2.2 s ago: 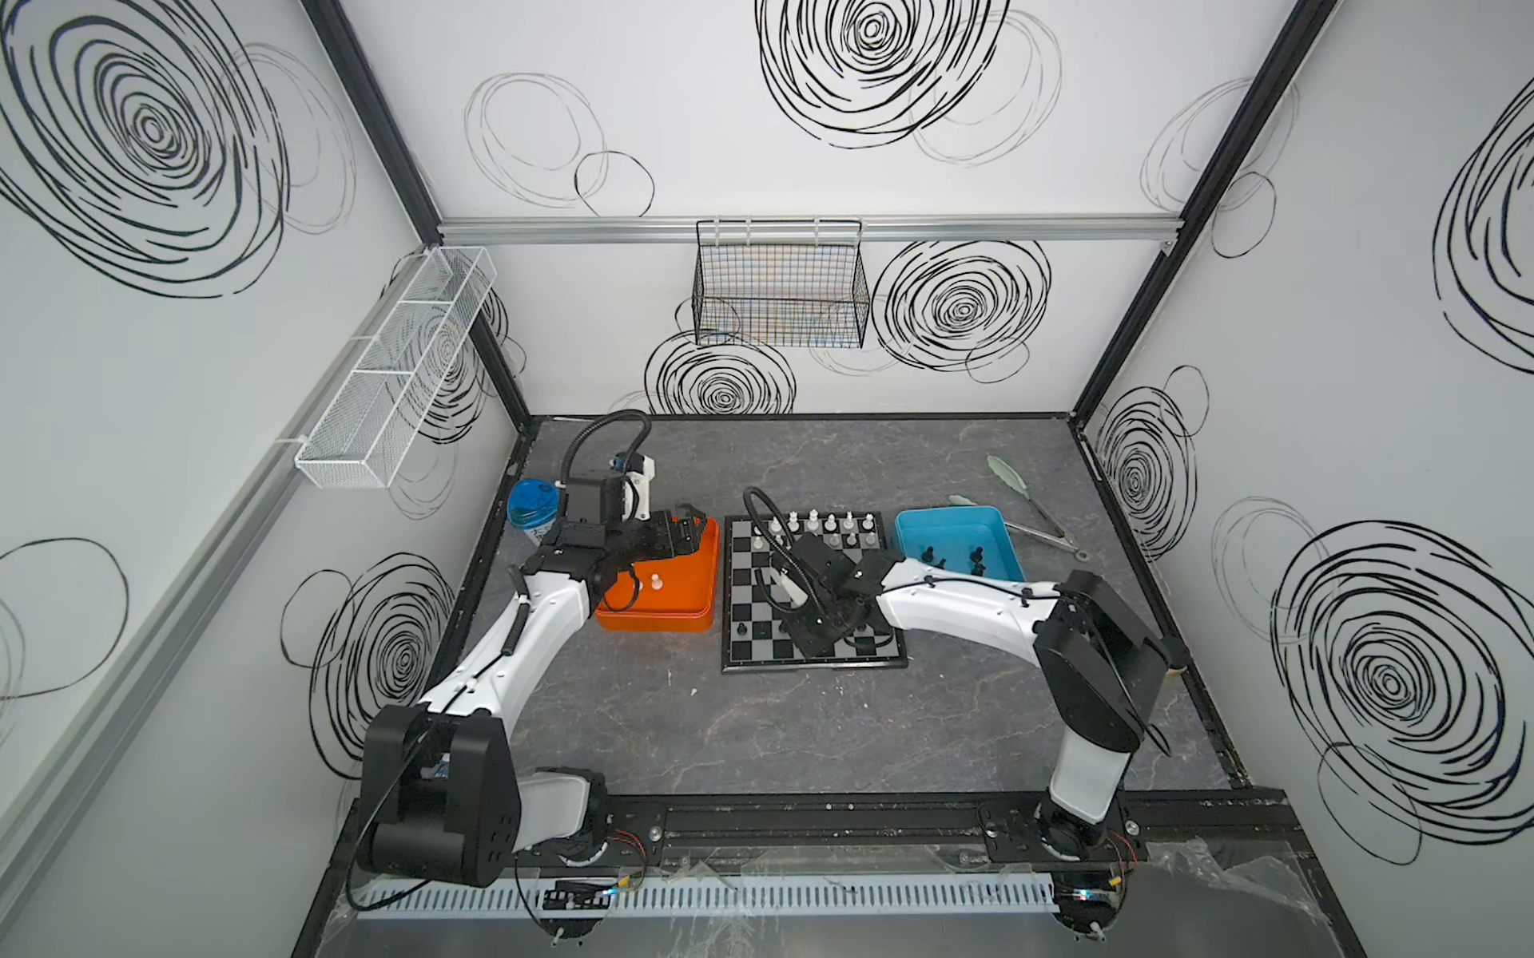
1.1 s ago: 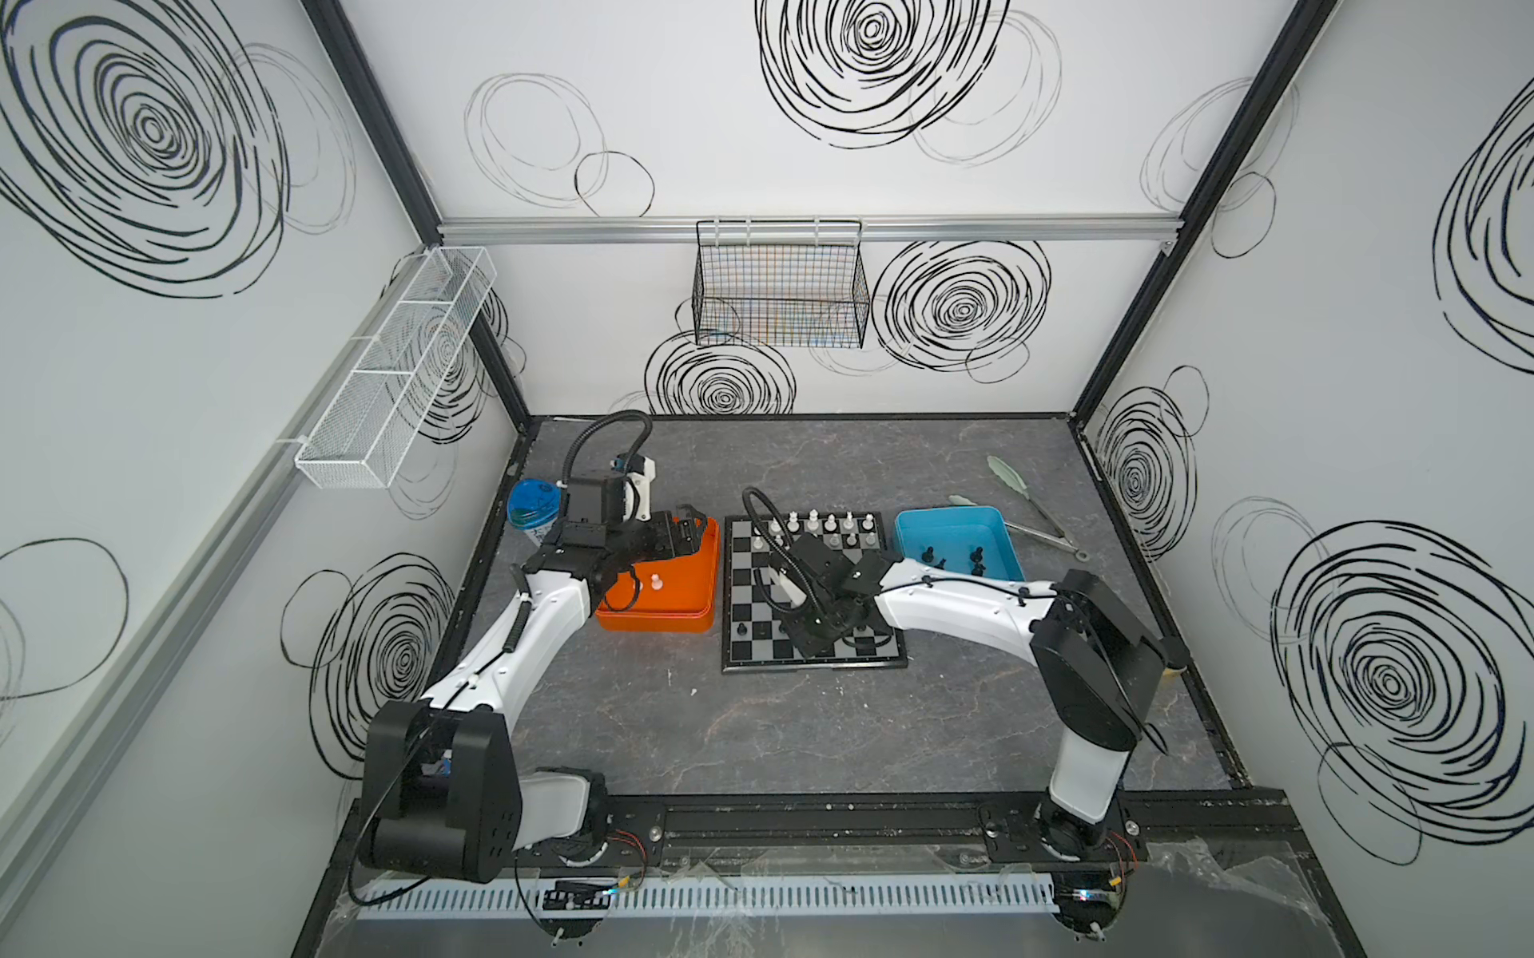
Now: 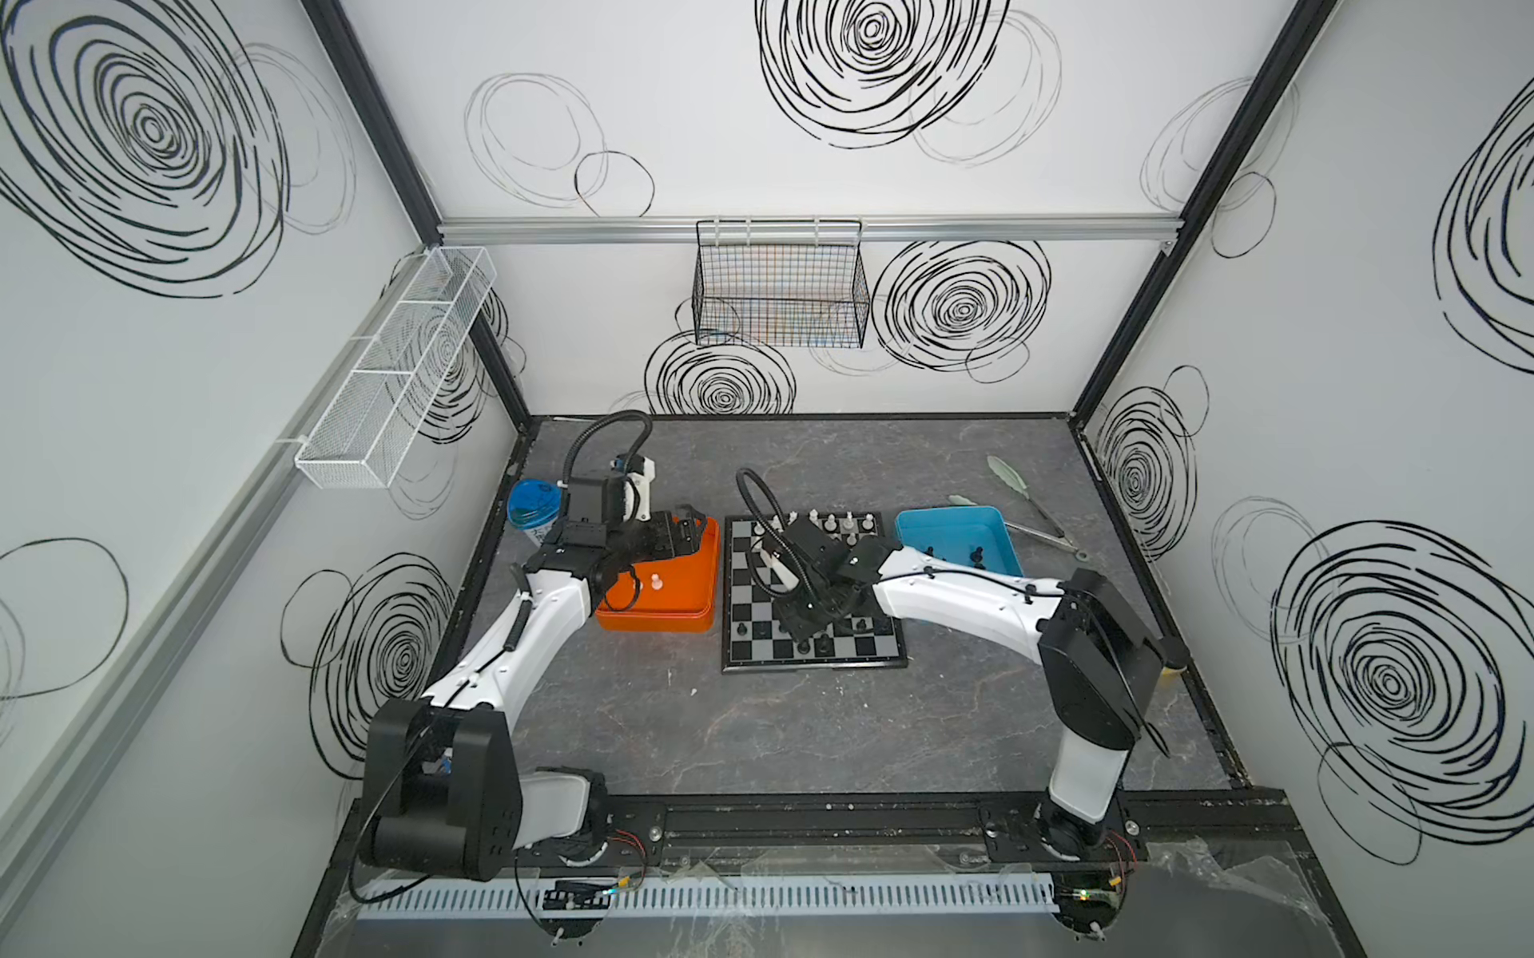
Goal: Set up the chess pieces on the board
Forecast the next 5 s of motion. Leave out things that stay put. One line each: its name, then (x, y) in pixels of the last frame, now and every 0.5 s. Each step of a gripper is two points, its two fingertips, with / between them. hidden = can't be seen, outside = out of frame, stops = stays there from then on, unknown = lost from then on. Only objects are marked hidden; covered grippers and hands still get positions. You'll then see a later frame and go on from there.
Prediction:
left gripper: (705, 515)/(700, 539) (690, 513)/(690, 539) (654, 508)/(664, 536) (658, 541)/(667, 560) (647, 582)/(673, 573) (647, 584)/(669, 576) (649, 584)/(667, 579) (651, 584)/(663, 580) (652, 584)/(662, 580) (677, 539)/(687, 535) (703, 505)/(713, 503)
right gripper: (789, 635)/(805, 625) (815, 556)/(825, 539) (892, 515)/(892, 493) (902, 525)/(902, 503) stops

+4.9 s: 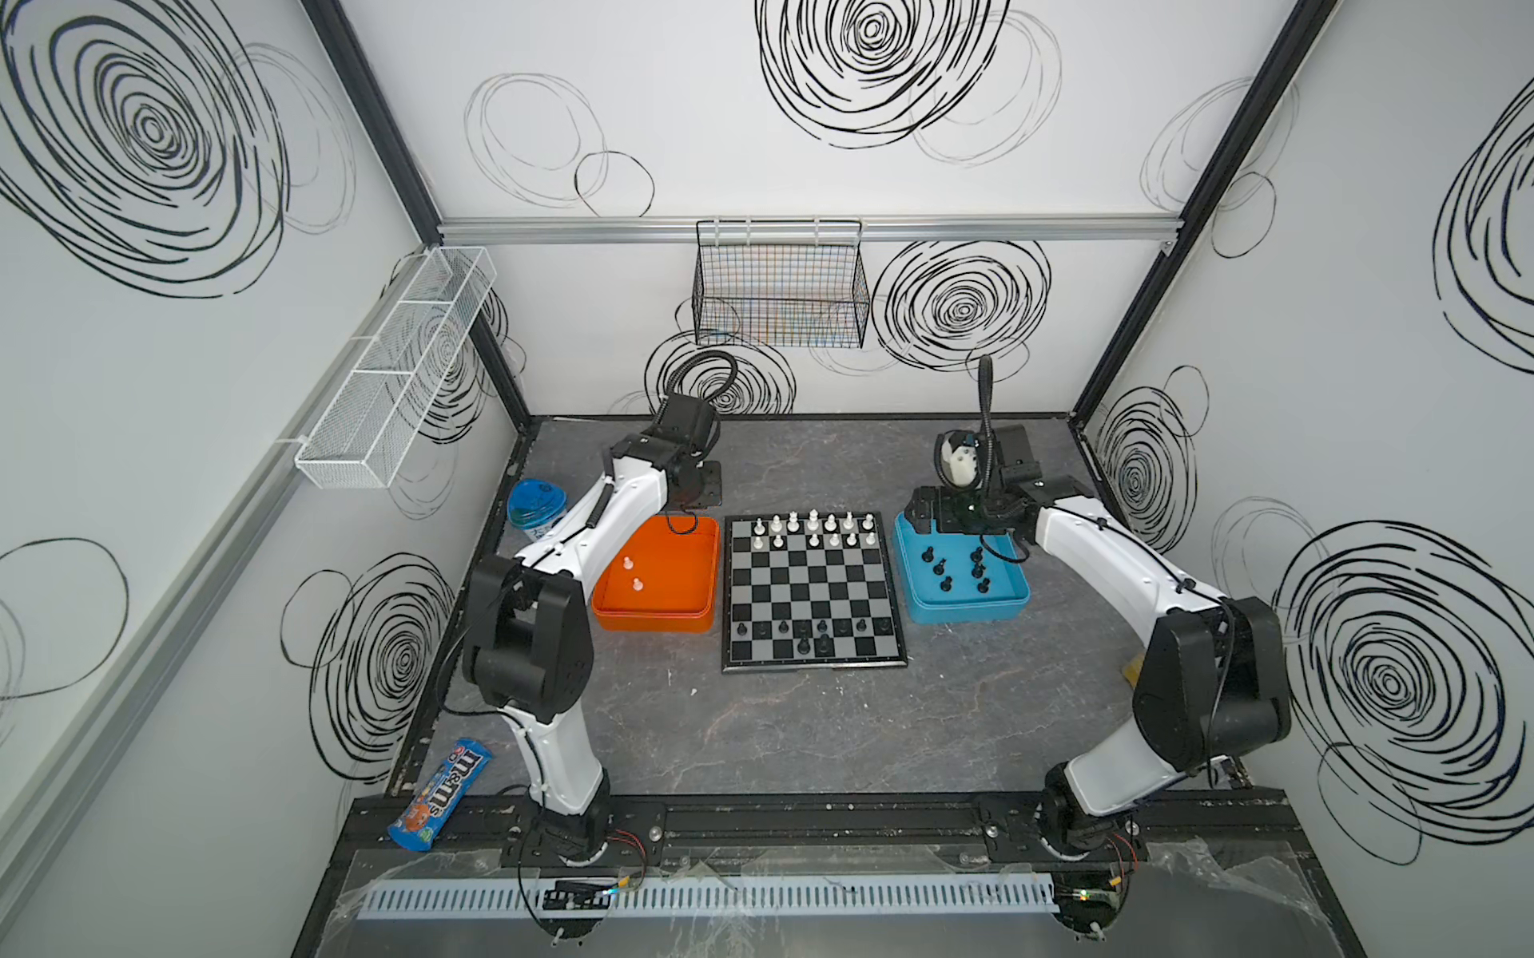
left gripper: (698, 503)/(707, 501) (720, 511)/(729, 510) (736, 518)/(745, 518) stops

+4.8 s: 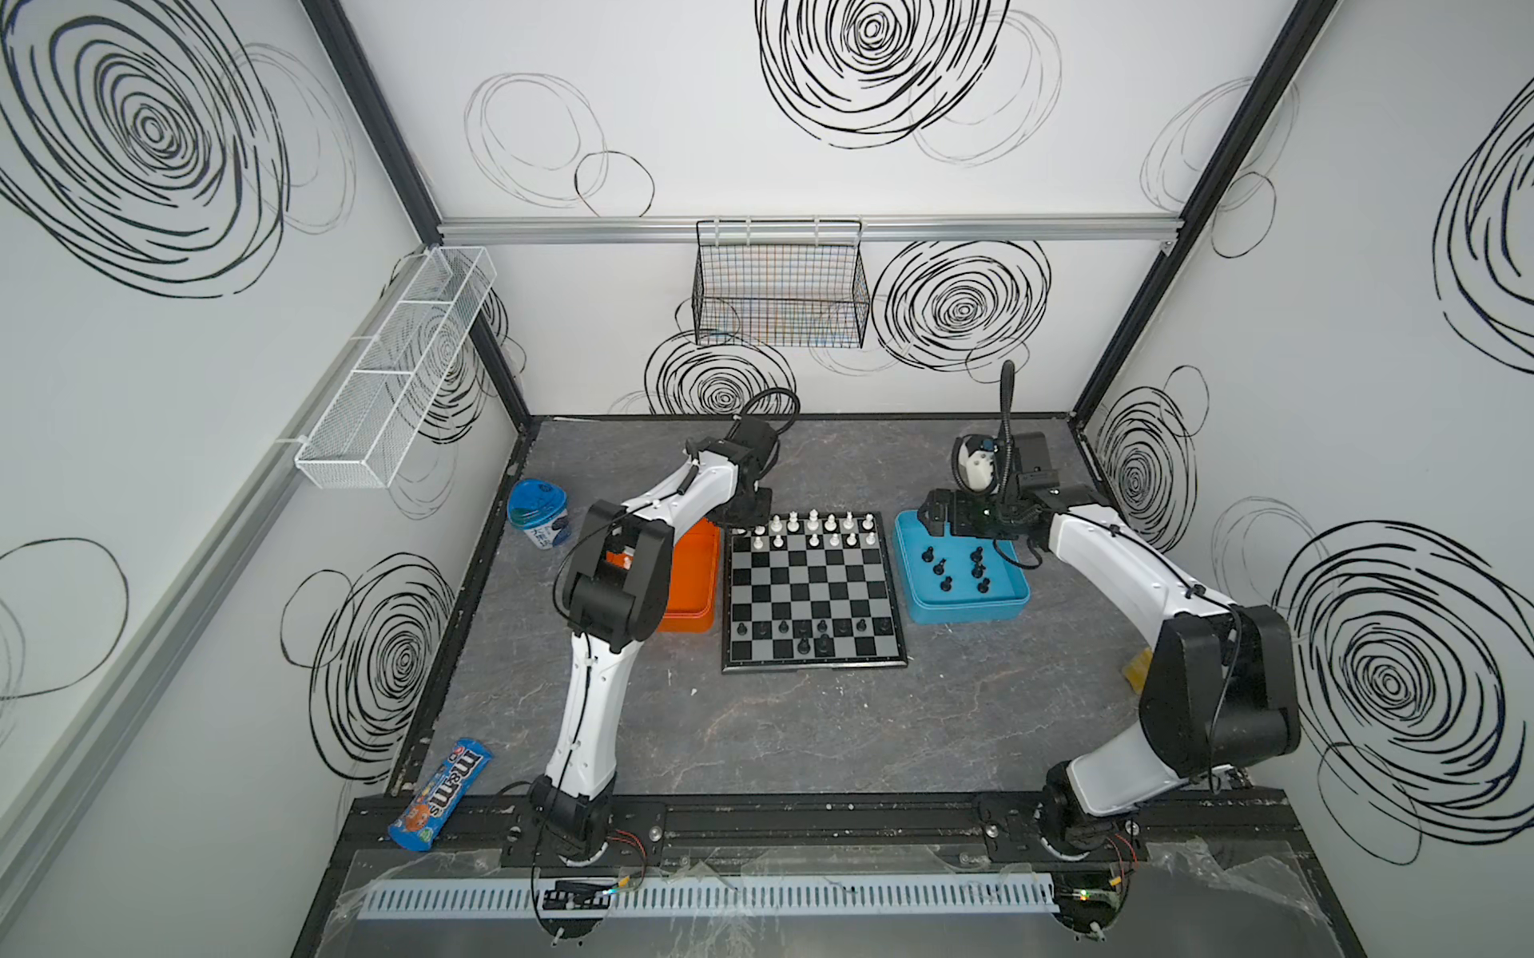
left gripper: (736, 527)/(745, 527) (736, 527)/(745, 527) (733, 527)/(750, 527) (733, 514)/(750, 514) (732, 497)/(748, 497) (715, 465)/(721, 485) stops
right gripper: (923, 529)/(923, 508) (923, 529)/(923, 508) (923, 529)/(923, 508) (927, 529)/(927, 507) (932, 528)/(932, 506) (940, 536)/(941, 517) (955, 559)/(960, 541) (968, 559)/(977, 548) stops

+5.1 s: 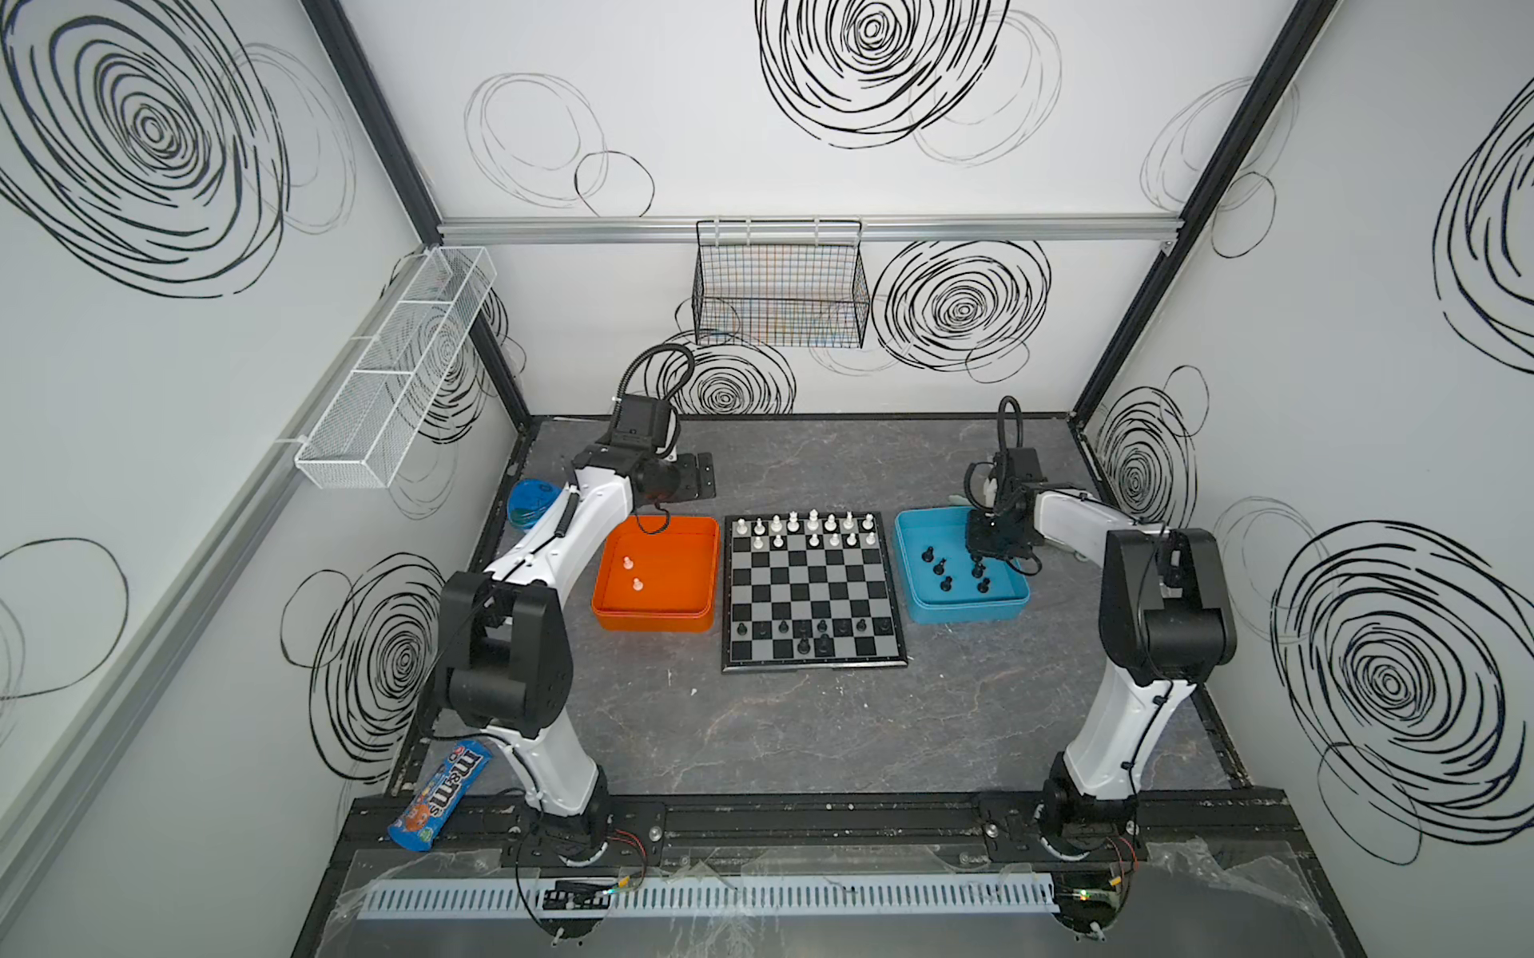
black chess piece: (978, 556) (978, 548) hidden hidden hidden hidden hidden hidden hidden hidden (844, 644)
right gripper: (973, 558)/(980, 551) (953, 544)/(960, 537) (900, 571)/(908, 564) (860, 632)/(869, 625) (846, 644)/(856, 637) stops

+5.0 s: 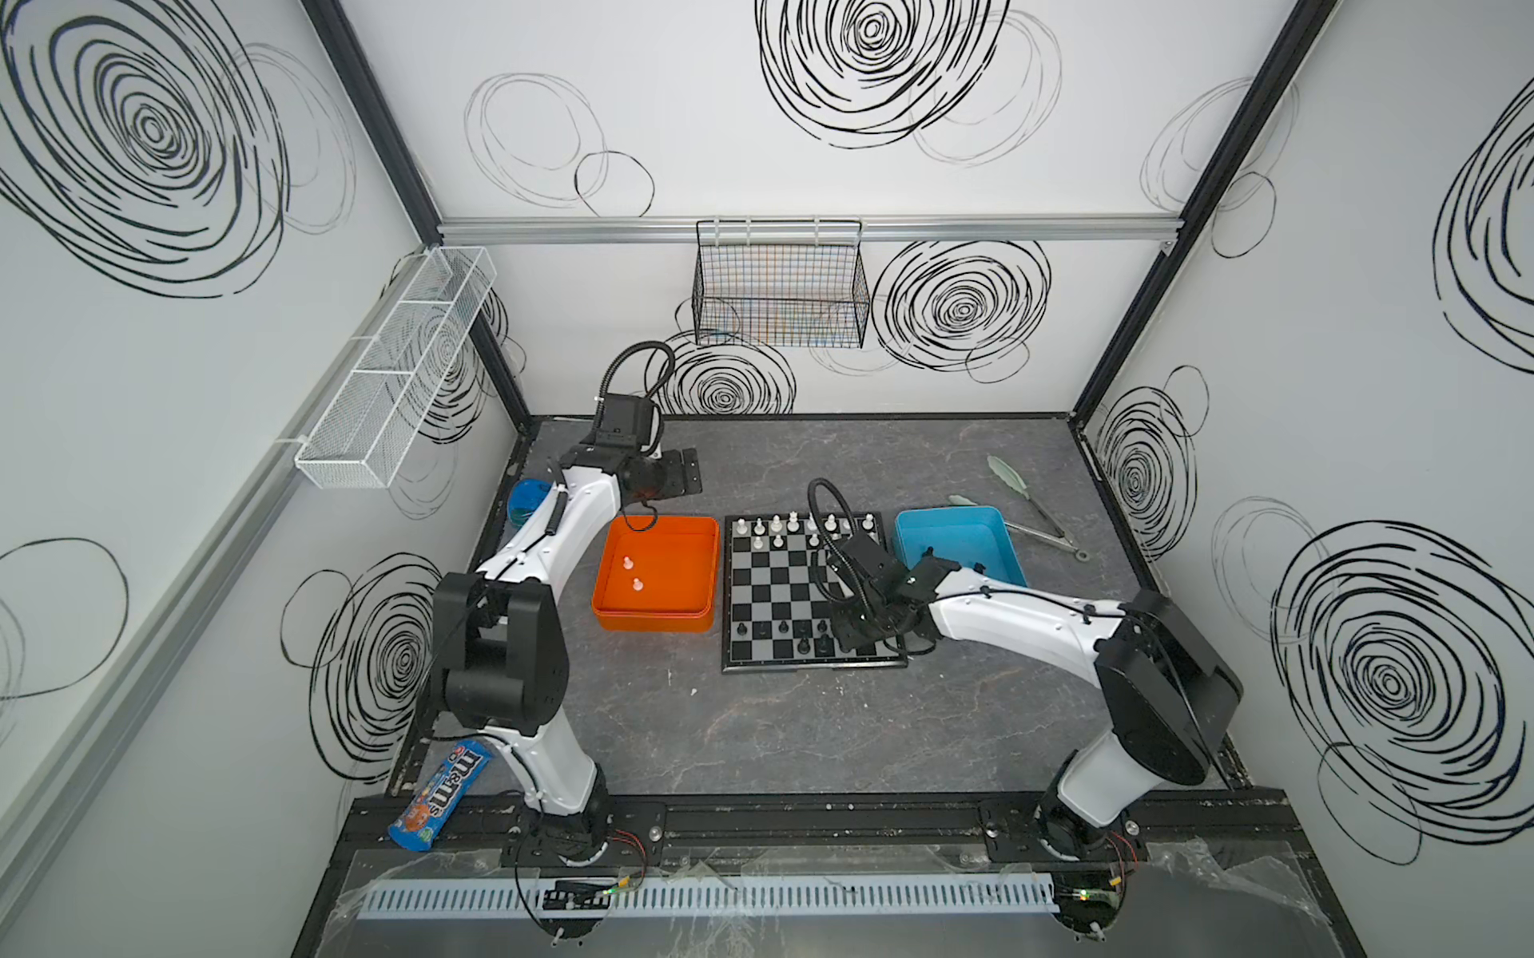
left gripper: (695, 457)/(700, 489) (744, 489)/(742, 515) (793, 520)/(784, 541) (798, 517)/(789, 539) (798, 517)/(789, 539) (796, 517)/(787, 539) (790, 516)/(781, 539) stops
right gripper: (836, 642)/(851, 632) (896, 588)/(907, 577) (956, 534)/(964, 522) (973, 551)/(983, 542) (970, 563)/(982, 556) (965, 563)/(977, 557) (962, 557)/(975, 553) (967, 565)/(981, 560) stops

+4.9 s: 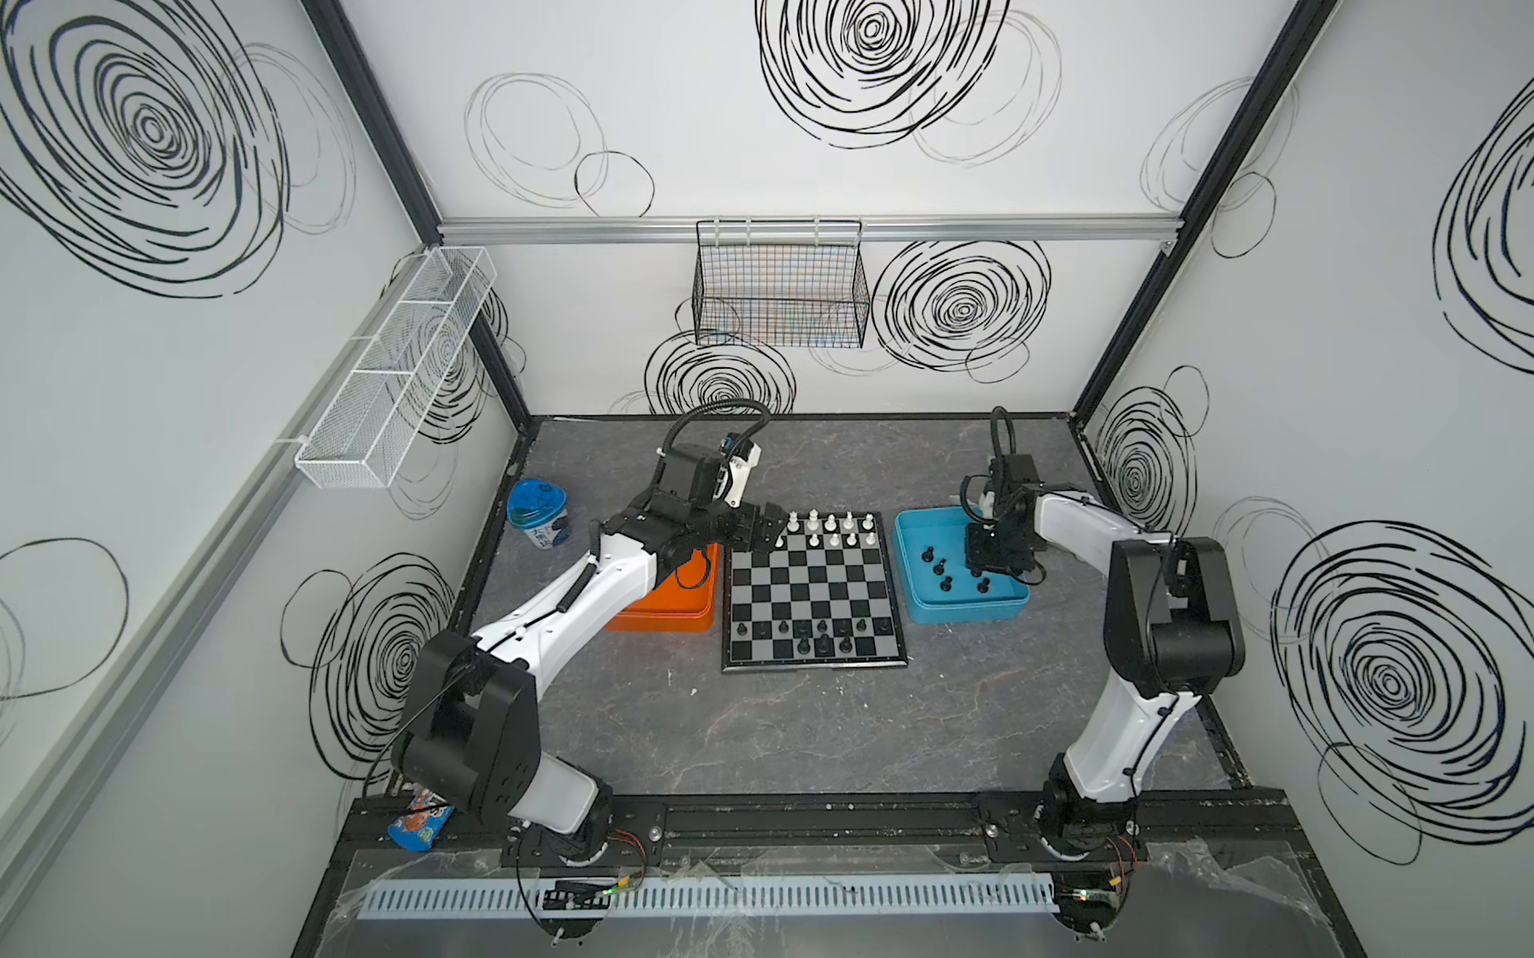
left gripper: (784, 513)/(774, 536) (784, 513)/(774, 536) (784, 513)/(774, 536) (784, 513)/(774, 536) (784, 513)/(774, 536) (784, 513)/(774, 536) (781, 513)/(772, 536) (775, 515)/(768, 540) (759, 537)/(753, 565) (748, 553)/(743, 582) (748, 553)/(743, 582)
right gripper: (971, 570)/(983, 565) (971, 556)/(985, 551) (969, 568)/(983, 563) (966, 570)/(979, 565) (966, 570)/(976, 565) (964, 570)/(974, 563) (964, 570)/(973, 563) (946, 550)/(955, 543) (905, 601)/(915, 594) (874, 643)/(883, 636) (866, 644)/(875, 637)

